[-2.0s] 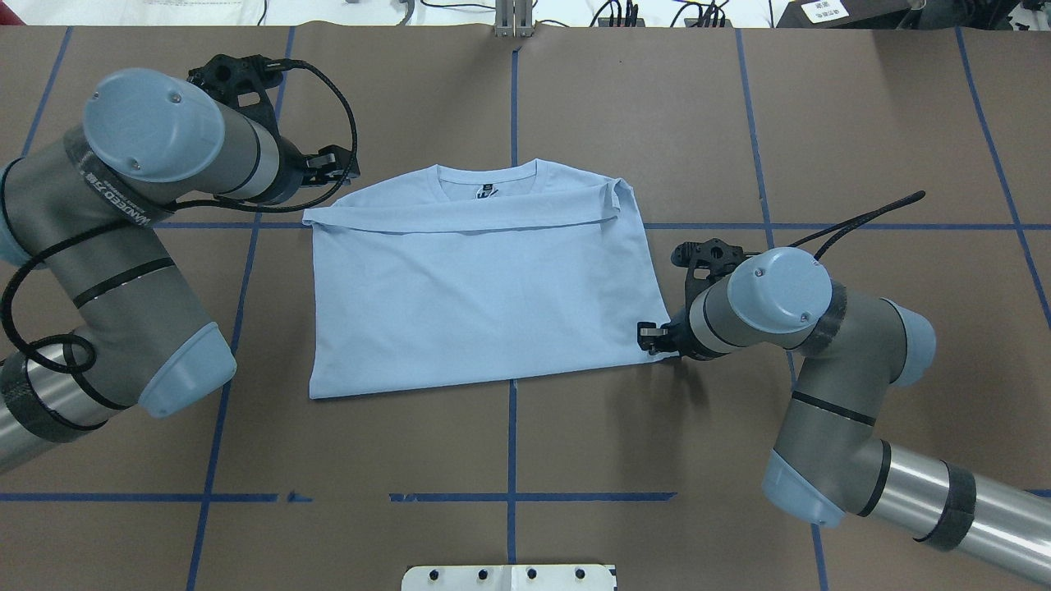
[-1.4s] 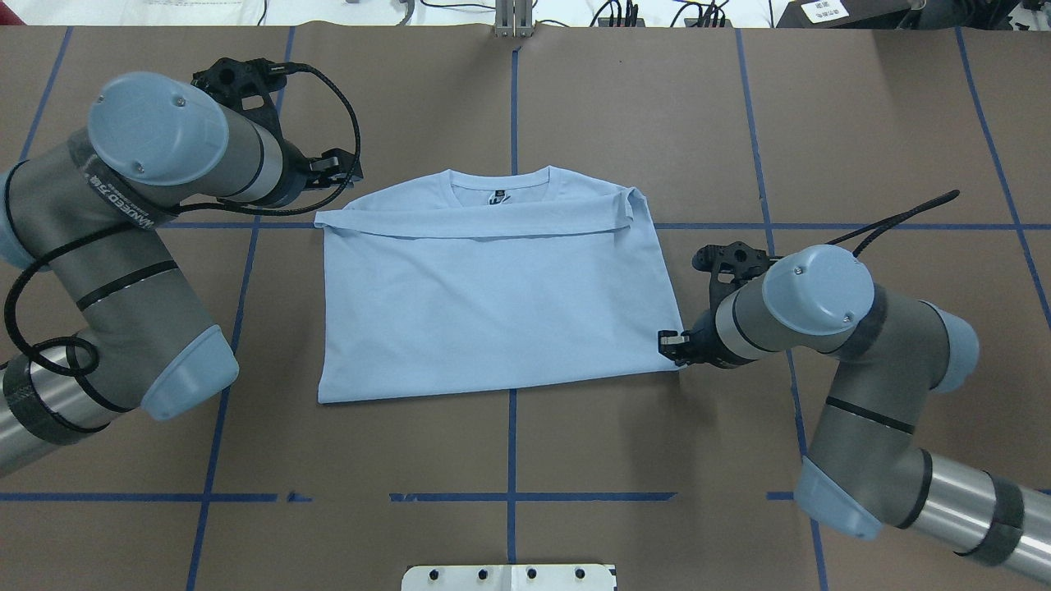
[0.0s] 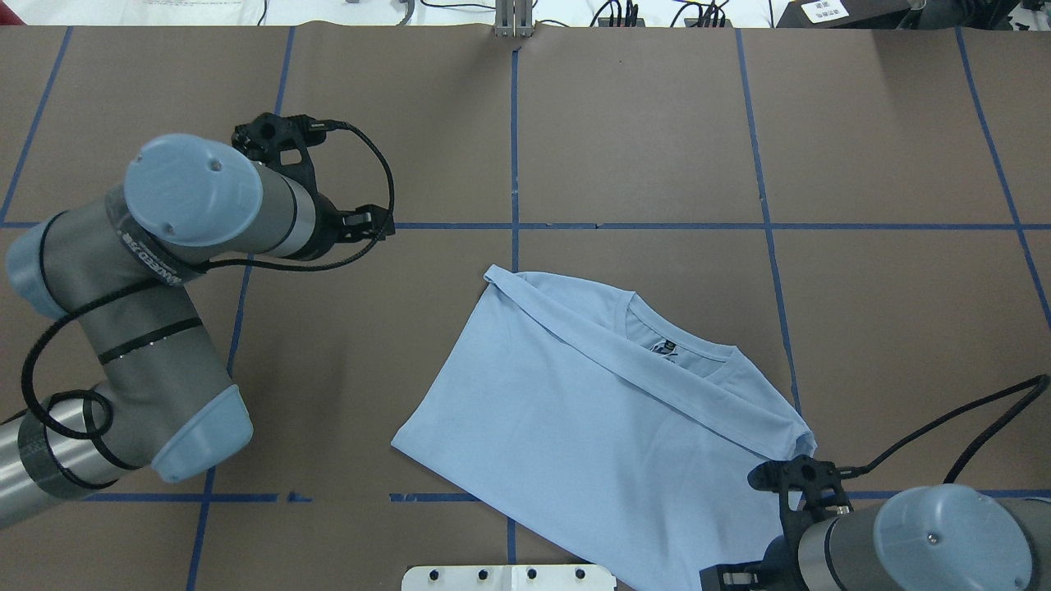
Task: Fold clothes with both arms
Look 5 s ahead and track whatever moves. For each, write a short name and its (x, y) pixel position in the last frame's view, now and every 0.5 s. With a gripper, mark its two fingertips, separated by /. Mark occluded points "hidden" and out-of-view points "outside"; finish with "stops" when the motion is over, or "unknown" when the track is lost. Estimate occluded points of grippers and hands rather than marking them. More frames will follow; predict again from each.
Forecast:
light blue T-shirt: (613, 433) (613, 433) (613, 433) (613, 433) (613, 433) (613, 433) (614, 432) (614, 423) (580, 394) (540, 339) (501, 284)
robot's left gripper: (313, 243)/(379, 232) (369, 370)/(430, 344) (382, 428)/(433, 392) (382, 447)/(429, 412) (392, 471)/(436, 437) (400, 463)/(428, 442) (415, 444)/(417, 442) (408, 412)/(409, 412) (392, 313)/(392, 313) (392, 204)/(393, 204) (408, 130)/(409, 130)
robot's right gripper: outside (674, 457)/(742, 470) (672, 402)/(737, 420) (671, 398)/(737, 416) (672, 396)/(737, 414) (672, 395)/(737, 413) (673, 394)/(738, 412) (674, 393)/(739, 412) (675, 389)/(740, 407) (666, 372)/(730, 391) (654, 360)/(717, 380)

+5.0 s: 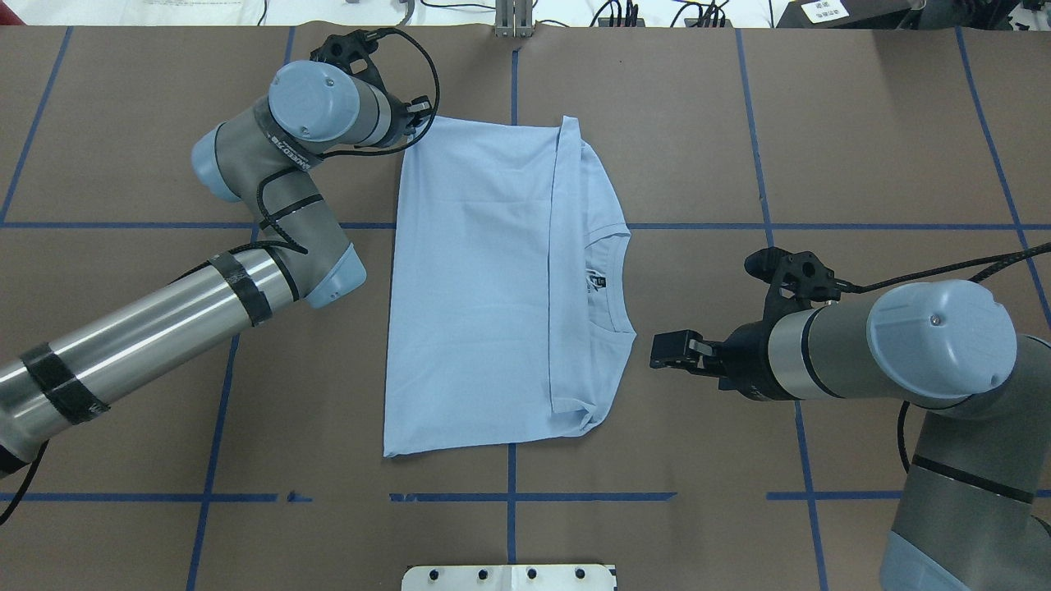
robot's left gripper: (408, 130)/(409, 130) (390, 109)/(412, 101) (317, 115)/(370, 101) (268, 134)/(329, 122) (256, 148)/(319, 135) (255, 151)/(318, 139) (255, 154)/(317, 142) (254, 155)/(316, 143) (254, 156)/(316, 145) (257, 161)/(319, 149) (260, 165)/(322, 154)
robot's right gripper: (654, 360)/(717, 380) (633, 346)/(695, 366) (596, 329)/(659, 335) (536, 360)/(597, 336) (508, 380)/(555, 337) (517, 382)/(544, 348) (539, 390)/(561, 362) (541, 390)/(555, 372) (536, 393)/(550, 373) (536, 395)/(550, 377) (543, 390)/(549, 383)

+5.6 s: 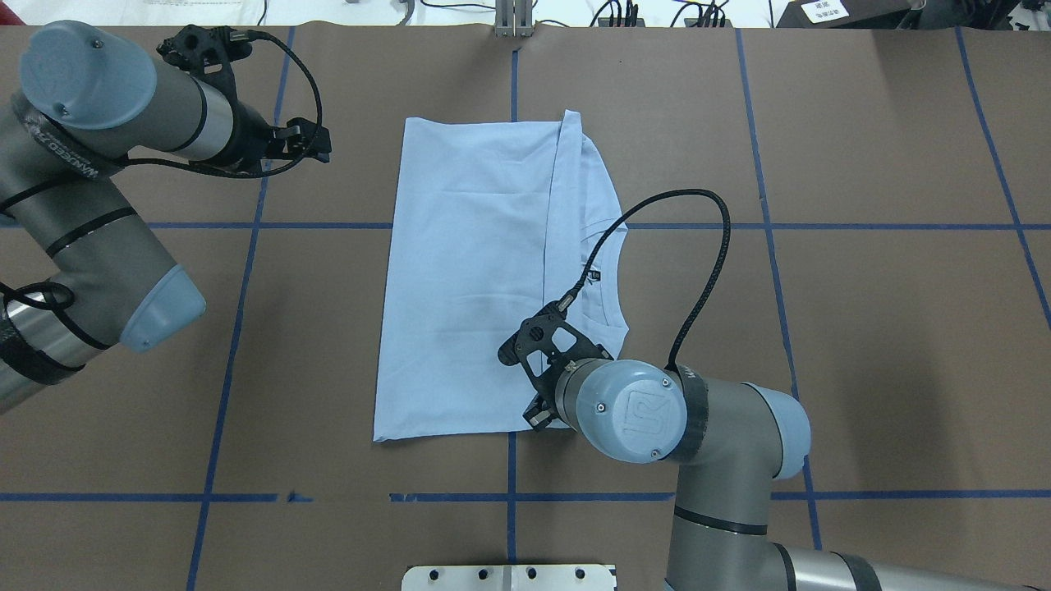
light blue T-shirt: (494, 276) (498, 277) (518, 295) (524, 300) stops
robot's left gripper: (263, 167)/(325, 156) (265, 168)/(327, 157) (265, 170)/(326, 160) (268, 170)/(329, 160) (296, 246)/(355, 227) (362, 403)/(417, 366) (381, 472)/(435, 433) (393, 482)/(443, 447) (400, 473)/(441, 445) (422, 462)/(431, 456) (431, 460)/(433, 458)
robot's right gripper: (554, 382)/(555, 381) (611, 394)/(612, 394) (655, 420)/(656, 420) (614, 390)/(663, 378) (589, 356)/(654, 344) (592, 342)/(658, 336) stops

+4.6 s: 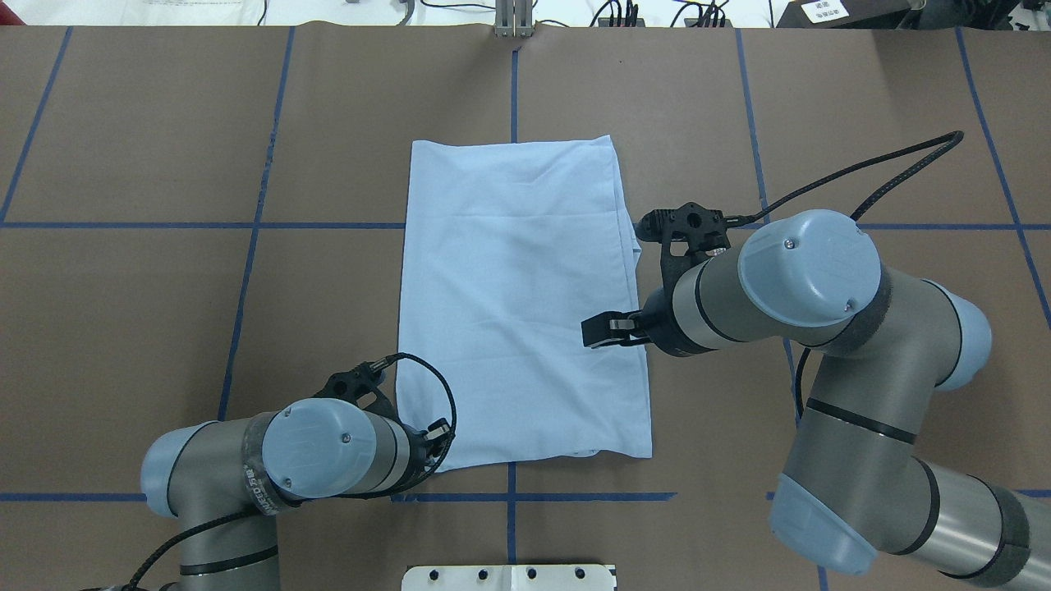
light blue T-shirt: (519, 305) (522, 305) (522, 305) (522, 305) (522, 305) (522, 305) (522, 305) (522, 305) (520, 309) (514, 339) (510, 346)
robot's left gripper: (424, 461)/(430, 457) (432, 460)/(435, 458) (439, 460)/(442, 458) (441, 460)/(444, 458) (442, 460)/(445, 458) (443, 460)/(445, 458) (442, 458)/(445, 457) (442, 458)/(445, 456) (444, 457)/(446, 455) (439, 482)/(442, 481) (426, 512)/(429, 510)
robot's right gripper: (595, 340)/(661, 336) (595, 349)/(661, 346) (576, 405)/(640, 425) (595, 424)/(654, 452) (600, 431)/(658, 459) (602, 435)/(654, 459) (608, 437)/(643, 453) (616, 434)/(618, 435) (603, 426)/(604, 427) (616, 459)/(618, 460) (609, 479)/(611, 480)

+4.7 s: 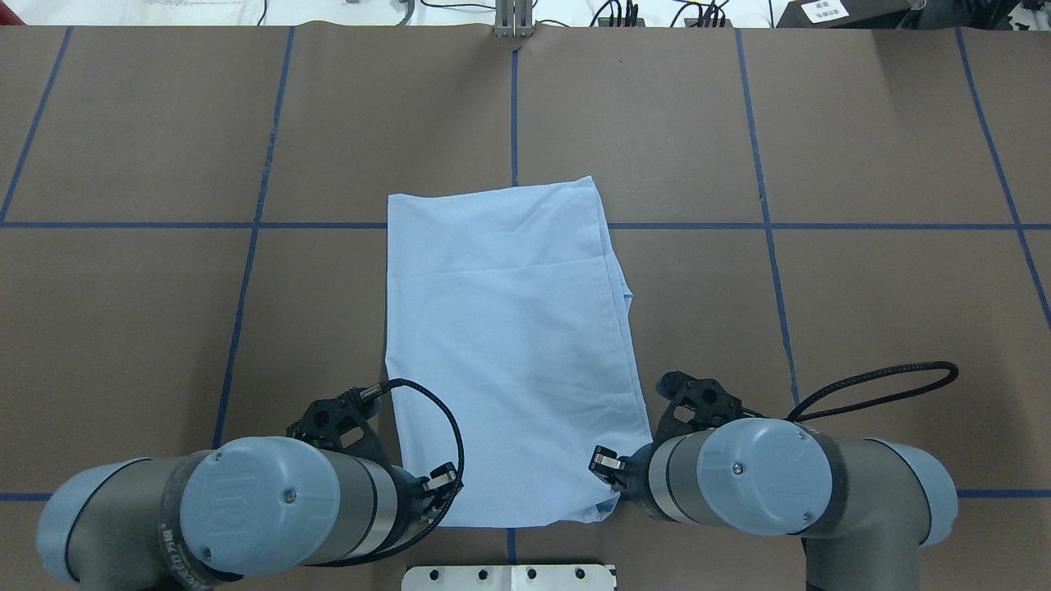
light blue T-shirt: (511, 356) (509, 339) (506, 320) (502, 298) (497, 282) stops
robot's left gripper: (432, 505)/(435, 503) (423, 488)/(426, 486) (403, 376)/(405, 375) (402, 293)/(405, 291) (394, 221)/(400, 217) (374, 193)/(406, 175) (359, 192)/(411, 165) (338, 196)/(391, 169) stops
robot's right gripper: (617, 479)/(619, 480) (597, 445)/(599, 446) (573, 327)/(575, 328) (568, 263)/(570, 264) (553, 222)/(554, 223) (562, 180)/(590, 196) (528, 176)/(584, 200) (490, 267)/(552, 268) (482, 329)/(536, 311) (492, 339)/(523, 325) (510, 349)/(522, 343)

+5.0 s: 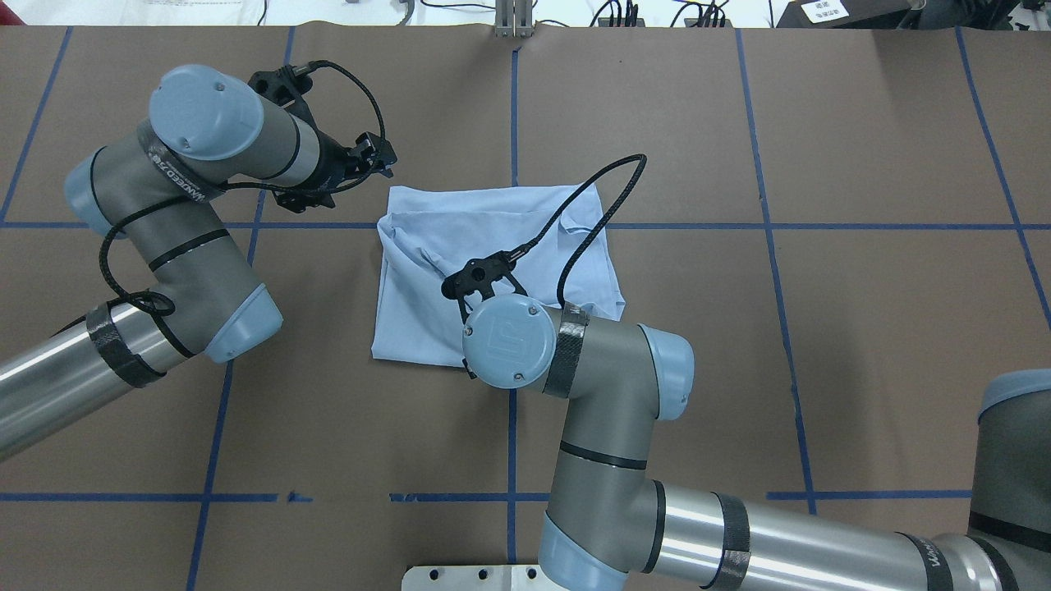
robot's left gripper: (334, 200)/(387, 172) (334, 199)/(387, 172) (334, 201)/(387, 174) (335, 202)/(388, 175) (338, 201)/(391, 174) (339, 200)/(392, 173) (331, 190)/(385, 163) (215, 120)/(281, 115) outside/(39, 74) outside outside
robot's right gripper: (510, 349)/(522, 343) (504, 351)/(521, 342) (510, 347)/(523, 340) (517, 328)/(518, 327) (560, 252)/(561, 251) (577, 225)/(580, 224) (566, 196)/(614, 177) (658, 113)/(717, 93) (910, 73)/(966, 49) (1045, 143)/outside outside

